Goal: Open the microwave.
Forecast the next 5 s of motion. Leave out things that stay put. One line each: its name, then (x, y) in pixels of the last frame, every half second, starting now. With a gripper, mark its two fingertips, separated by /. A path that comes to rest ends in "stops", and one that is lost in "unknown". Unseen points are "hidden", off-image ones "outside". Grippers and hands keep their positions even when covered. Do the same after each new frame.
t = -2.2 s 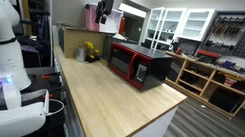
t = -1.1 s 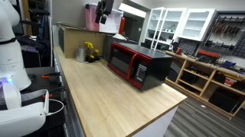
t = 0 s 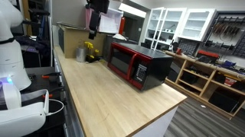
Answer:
gripper: (93, 39)/(94, 36) (101, 48)/(103, 44) (120, 53)/(119, 50) (133, 53)/(129, 51) (136, 53)/(131, 52) (132, 55)/(127, 51) (129, 54)/(123, 52) (136, 55)/(128, 54) (138, 60)/(131, 59) (136, 61)/(133, 60) (135, 61)/(133, 60)

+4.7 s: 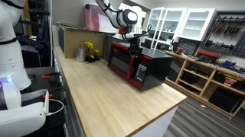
red and black microwave door: (122, 61) (121, 61) (120, 62) (116, 63) (109, 63) (107, 63) (108, 64) (109, 64) (110, 64) (110, 64) (106, 63)
gripper: (135, 61)/(133, 60) (135, 61)/(133, 60) (133, 61)/(130, 61) (119, 61)/(116, 60) (101, 57)/(95, 55) (98, 41)/(89, 40) (113, 32)/(104, 31) (125, 47)/(119, 45) (126, 54)/(123, 51) (121, 51)/(119, 48) (116, 53)/(114, 50)

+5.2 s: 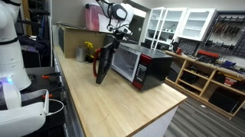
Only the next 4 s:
red and black microwave door: (104, 62) (96, 59) (92, 55) (91, 53) stops
gripper: (114, 53)/(112, 50) (108, 52)/(106, 49) (103, 51)/(101, 48) (103, 50)/(100, 47) (102, 45)/(99, 43) (105, 38)/(100, 38) (108, 32)/(101, 32) (108, 25)/(101, 25) (108, 24)/(101, 25)

